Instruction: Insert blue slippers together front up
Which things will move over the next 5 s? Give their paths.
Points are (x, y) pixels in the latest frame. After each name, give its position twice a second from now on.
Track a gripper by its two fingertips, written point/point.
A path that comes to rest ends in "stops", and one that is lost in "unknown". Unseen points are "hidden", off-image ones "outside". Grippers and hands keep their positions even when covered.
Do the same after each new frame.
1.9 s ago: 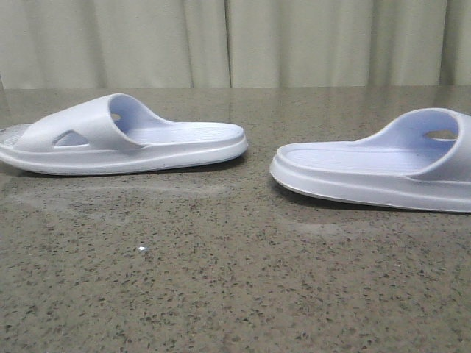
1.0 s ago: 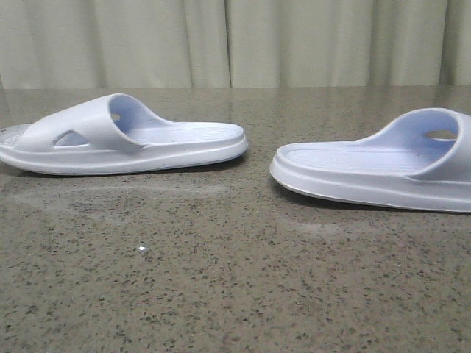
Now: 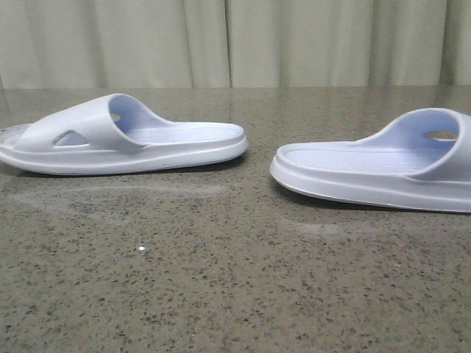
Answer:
pale blue slipper: (121, 140) (121, 140) (121, 140) (121, 140) (121, 140) (121, 140) (121, 140) (121, 140) (122, 139) (126, 129) (134, 44)
left gripper: outside outside outside outside outside outside outside outside (40, 123)/(7, 168) (28, 132)/(14, 151) (9, 7)/(0, 28)

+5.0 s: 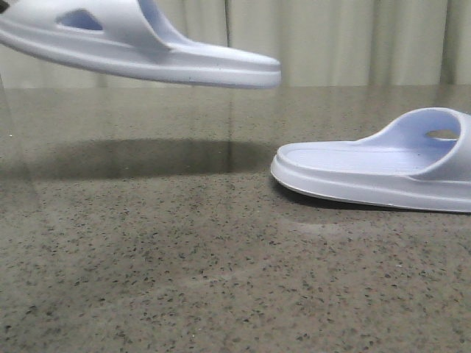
pale blue slipper: (134, 44) hidden (166, 0) (168, 0) (169, 0) (169, 0) (169, 0) (163, 0) (160, 0) hidden hidden
pale blue slipper: (408, 166) (408, 166) (408, 166) (408, 166) (406, 166) (400, 164) (397, 152) (412, 21) hidden hidden hidden

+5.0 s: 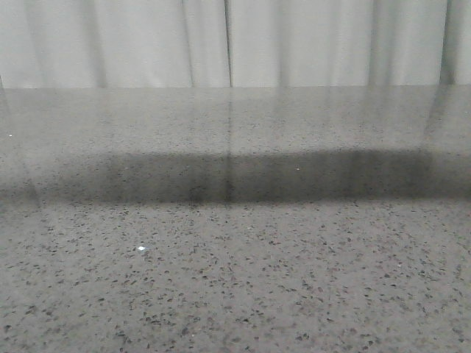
pale blue slipper: hidden (177, 0) (180, 0) (177, 0) (173, 0) (186, 0) (198, 0) (200, 20) (186, 72) (172, 123) (170, 158)
pale blue slipper: hidden hidden hidden hidden (302, 0) hidden hidden hidden hidden (302, 114) (289, 123)
left gripper: outside outside outside outside outside outside outside outside outside (64, 79)/(44, 101) (60, 78)/(25, 132)

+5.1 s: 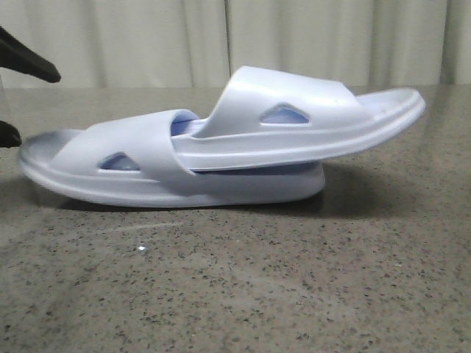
left gripper: (59, 78)/(21, 140) (13, 74)/(0, 136) outside outside outside outside outside outside outside outside outside

